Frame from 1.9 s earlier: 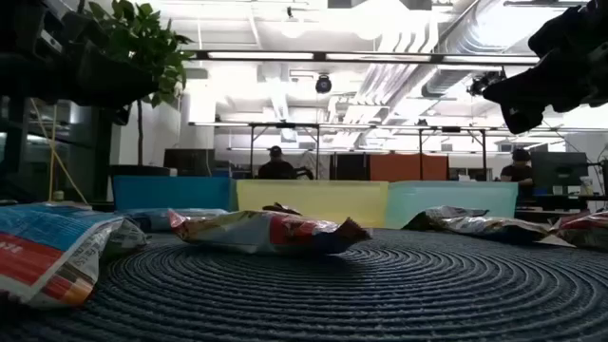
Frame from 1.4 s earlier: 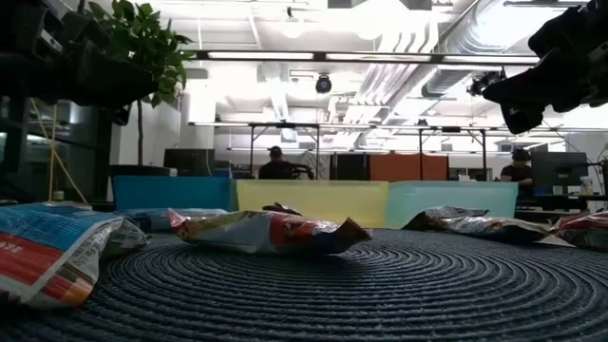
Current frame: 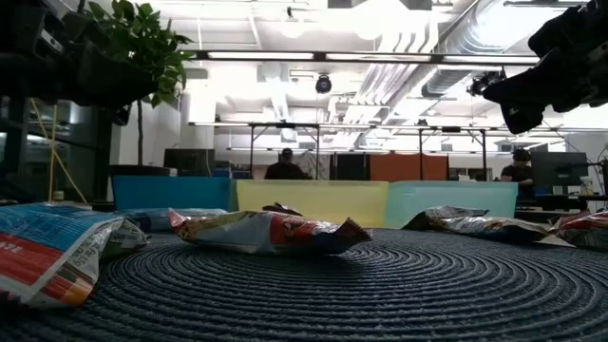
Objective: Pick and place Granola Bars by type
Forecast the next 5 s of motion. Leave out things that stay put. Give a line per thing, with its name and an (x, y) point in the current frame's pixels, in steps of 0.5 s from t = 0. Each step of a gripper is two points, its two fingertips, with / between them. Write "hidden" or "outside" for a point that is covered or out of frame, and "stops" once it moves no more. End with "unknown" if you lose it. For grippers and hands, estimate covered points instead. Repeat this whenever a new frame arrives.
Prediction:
robot's right gripper: (486, 95)/(486, 95) (486, 95)/(486, 95) (486, 95)/(486, 95) (484, 89)/(484, 89) (483, 85)/(483, 85) (478, 88)/(478, 88) (478, 78)/(478, 78) (477, 7)/(477, 7) outside outside outside

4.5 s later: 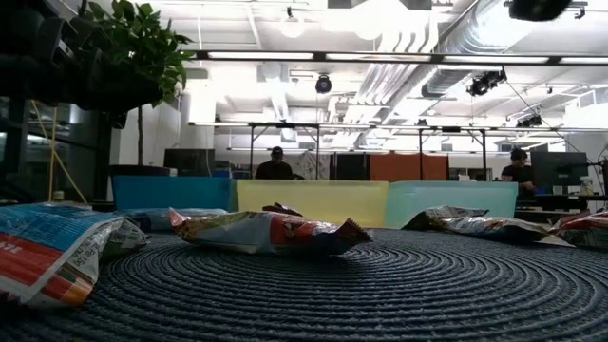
blue granola bar: hidden hidden hidden hidden hidden hidden hidden hidden hidden (532, 121) (466, 74)
robot's right gripper: outside outside outside outside outside outside outside outside outside (478, 91)/(477, 92) (398, 18)/(400, 19)

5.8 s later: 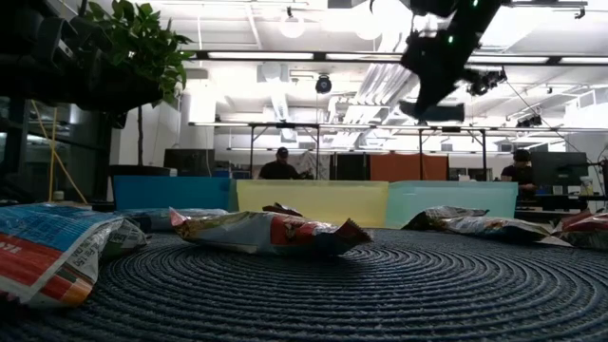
blue granola bar: (431, 112) (434, 173) hidden hidden hidden hidden hidden hidden hidden hidden hidden
robot's right gripper: (416, 115)/(418, 115) (426, 178)/(426, 178) (428, 205)/(427, 204) (428, 205)/(426, 203) (390, 131)/(389, 135) (363, 49)/(359, 67) (368, 7)/(359, 32) (459, 20)/(448, 54) (549, 117)/(554, 127) outside outside

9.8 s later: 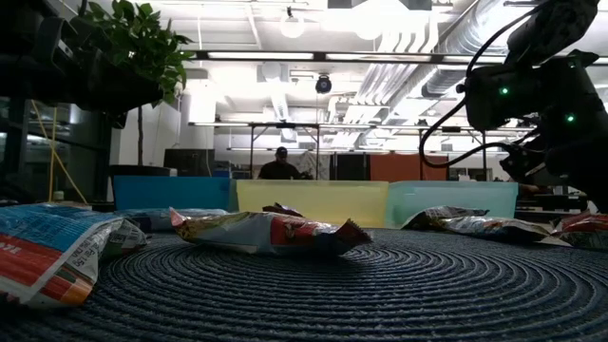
white and orange granola bar: hidden (581, 211) (478, 128) (370, 27) (322, 44) (305, 76) hidden hidden hidden hidden hidden
robot's right gripper: outside (606, 227)/(606, 227) (449, 120)/(450, 128) outside/(351, 3) (304, 13)/(307, 19) (315, 107)/(320, 108) (335, 172)/(341, 173) (342, 188)/(349, 190) (345, 189)/(351, 191) (344, 189)/(355, 192) (309, 170)/(322, 177)

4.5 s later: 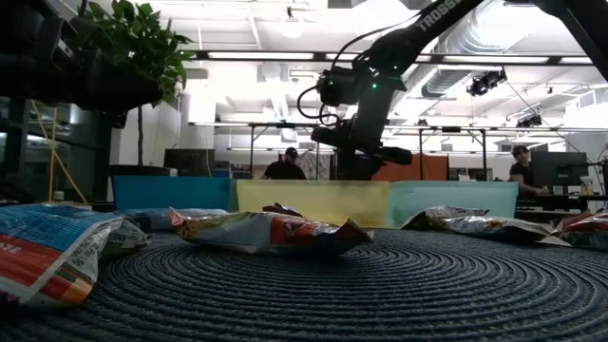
robot's right gripper: (345, 189)/(355, 192) (314, 174)/(327, 180) (261, 87)/(261, 104) (265, 69)/(260, 89) (392, 152)/(398, 156) (469, 182)/(455, 183) (444, 197)/(428, 194) (432, 198)/(414, 196) (472, 229)/(448, 226) (476, 244)/(458, 241) (452, 229)/(446, 228)

